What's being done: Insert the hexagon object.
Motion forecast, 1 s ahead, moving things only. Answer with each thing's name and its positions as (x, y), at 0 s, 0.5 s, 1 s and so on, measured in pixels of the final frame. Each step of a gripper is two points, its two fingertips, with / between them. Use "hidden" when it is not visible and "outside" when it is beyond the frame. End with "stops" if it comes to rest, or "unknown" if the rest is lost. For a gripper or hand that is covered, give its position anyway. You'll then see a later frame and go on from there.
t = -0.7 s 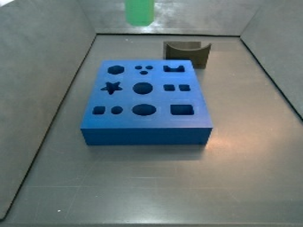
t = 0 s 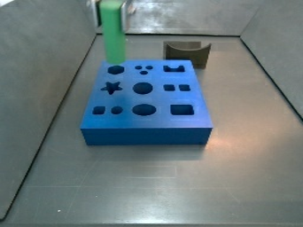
green hexagonal peg: (114, 32) (111, 43) (112, 49)
robot gripper: (99, 25)/(123, 30) (99, 37)/(118, 41) (101, 42)/(118, 47)

